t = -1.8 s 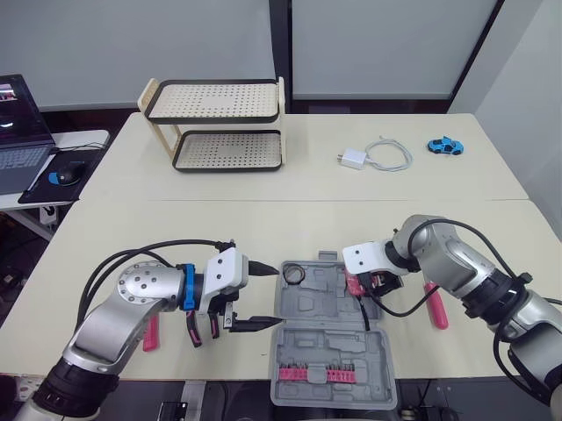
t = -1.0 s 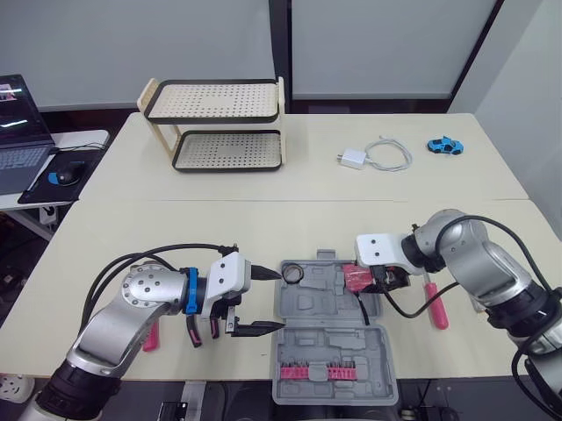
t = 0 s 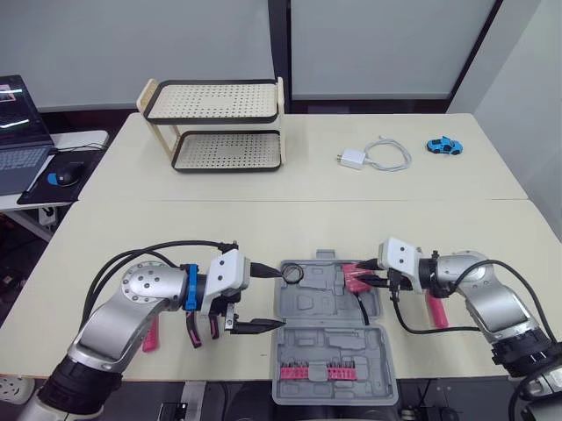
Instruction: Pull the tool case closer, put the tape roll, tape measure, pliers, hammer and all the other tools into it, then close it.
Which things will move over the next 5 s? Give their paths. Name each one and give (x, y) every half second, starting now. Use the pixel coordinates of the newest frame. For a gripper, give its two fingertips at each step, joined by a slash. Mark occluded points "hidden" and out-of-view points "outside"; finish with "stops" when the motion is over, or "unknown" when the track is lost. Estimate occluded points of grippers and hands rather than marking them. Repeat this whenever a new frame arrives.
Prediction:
left gripper: (284, 275)/(286, 323) (284, 274)/(286, 321) (282, 271)/(285, 318) (247, 259)/(257, 300) (118, 257)/(148, 281) (81, 287)/(107, 314) (94, 294)/(122, 318) (112, 305)/(148, 320) (155, 313)/(193, 310) (178, 305)/(212, 299) (194, 294)/(223, 288)
right gripper: (355, 266)/(355, 277) (353, 269)/(352, 279) (353, 271)/(352, 280) (372, 271)/(370, 283) (460, 269)/(456, 281) (523, 275)/(514, 310) (492, 264)/(488, 312) (426, 249)/(430, 302) (379, 245)/(387, 297) (368, 248)/(377, 299) (364, 251)/(373, 303)

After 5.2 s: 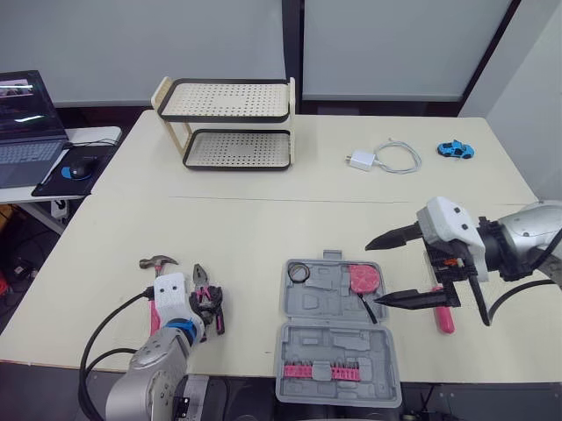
pink and black pliers: (206, 303) (213, 300) (222, 286) (223, 286) (224, 286) (225, 286) (276, 284) (316, 283) (318, 285) (322, 283) (325, 280)
left gripper: (200, 291)/(218, 288) (209, 289)/(224, 288) (222, 273)/(239, 280) (223, 273)/(239, 280) (224, 273)/(239, 281) (225, 274)/(239, 282) (277, 273)/(283, 288) (320, 273)/(319, 295) (316, 274)/(314, 298) (301, 268)/(295, 301) (285, 263)/(276, 303)
right gripper: (364, 249)/(373, 301) (364, 246)/(371, 296) (361, 243)/(364, 293) (361, 245)/(363, 295) (362, 246)/(362, 296) (363, 248)/(362, 298) (375, 265)/(369, 316) (376, 276)/(366, 327) (341, 268)/(334, 311) (347, 272)/(342, 303) (353, 277)/(350, 295)

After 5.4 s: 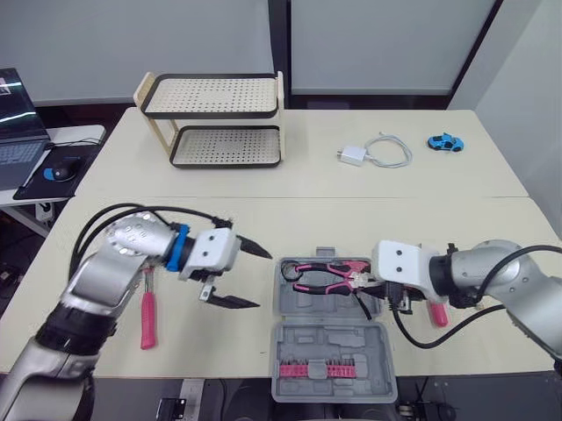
pink and black pliers: (328, 278) (322, 285) (317, 295) stops
left gripper: (272, 258)/(261, 305) (257, 280)/(246, 332) (256, 279)/(246, 329) (258, 280)/(248, 331) (262, 281)/(252, 332) (261, 281)/(252, 332) (259, 281)/(252, 332) (245, 275)/(244, 324) (228, 292)/(230, 327) (251, 313)/(251, 326) (273, 320)/(272, 322)
right gripper: (358, 281)/(357, 289) (348, 285)/(347, 292) (342, 294)/(340, 300) (340, 294)/(338, 304) (339, 288)/(335, 313) (328, 294)/(325, 310) (317, 299)/(316, 307) (329, 283)/(329, 287) (388, 291)/(388, 294) (410, 313)/(410, 315) (393, 319)/(393, 321)

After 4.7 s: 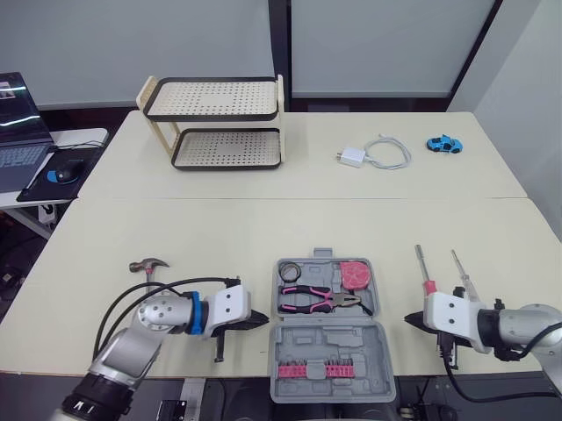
gray tool case: (330, 330) (330, 330) (331, 329) (331, 326) (333, 315) (331, 305) (328, 299) stops
pink tape measure: (355, 275) (355, 275) (358, 275) (358, 274) (357, 265) (356, 258) stops
pink and black pliers: (318, 299) (318, 299) (320, 298) (320, 296) (321, 286) (320, 279) (318, 273) stops
left gripper: (269, 318)/(269, 321) (275, 321)/(275, 323) (285, 316)/(284, 318) (287, 313)/(286, 315) (288, 304)/(287, 305) (288, 295)/(287, 296) (287, 288)/(286, 290) (281, 287)/(280, 289) (273, 286)/(273, 289) (219, 259)/(219, 262) (113, 286)/(130, 293)
right gripper: (404, 318)/(404, 319) (385, 320)/(385, 321) (375, 318)/(375, 319) (374, 315)/(374, 317) (373, 303)/(373, 306) (371, 296)/(371, 298) (369, 290)/(369, 292) (374, 288)/(374, 289) (380, 285)/(380, 287) (422, 275)/(422, 278) (498, 282)/(491, 299)

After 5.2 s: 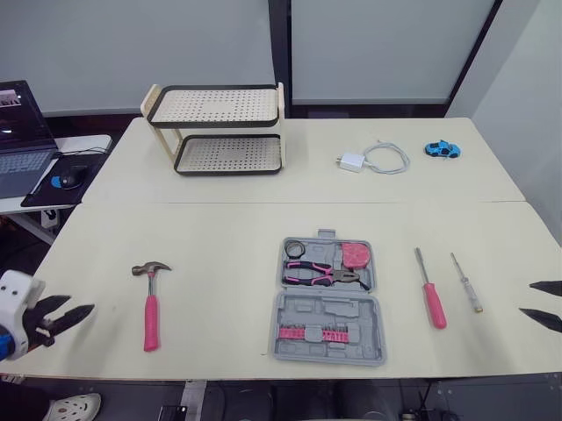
left gripper: (71, 296)/(95, 305) (71, 295)/(100, 306) (71, 294)/(106, 306) (76, 292)/(112, 305) (84, 291)/(120, 304) (92, 289)/(127, 303) (116, 276)/(149, 294) (161, 262)/(184, 290) (196, 259)/(211, 296) (218, 263)/(228, 305) (248, 256)/(255, 301)
right gripper: (529, 285)/(518, 308) (533, 282)/(519, 313) (537, 280)/(520, 318) (538, 280)/(521, 321) (537, 281)/(520, 323) (537, 282)/(520, 325) (537, 277)/(519, 319) (534, 273)/(517, 314) (525, 265)/(506, 306) (506, 257)/(486, 295) (491, 264)/(460, 290)

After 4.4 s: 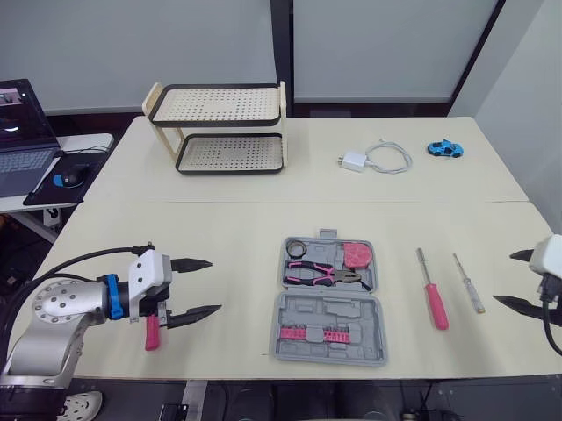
clear tester screwdriver: (470, 287) (470, 287) (470, 287) (470, 287) (469, 286) (469, 289) (471, 292) (448, 283) (408, 303) (405, 303) (403, 304)
left gripper: (212, 264)/(222, 305) (242, 258)/(249, 302) (260, 256)/(266, 302) (269, 258)/(274, 304) (274, 258)/(279, 304) (274, 257)/(279, 304) (275, 257)/(279, 303) (273, 260)/(278, 306) (273, 266)/(276, 313) (275, 267)/(276, 315) (271, 270)/(273, 318)
right gripper: (509, 256)/(492, 296) (494, 263)/(465, 291) (485, 272)/(452, 288) (480, 279)/(449, 286) (473, 281)/(460, 285) (472, 285)/(462, 288) (473, 289)/(465, 292) (450, 281)/(440, 283) (412, 302)/(404, 304) (409, 301)/(400, 303) (412, 288)/(410, 306)

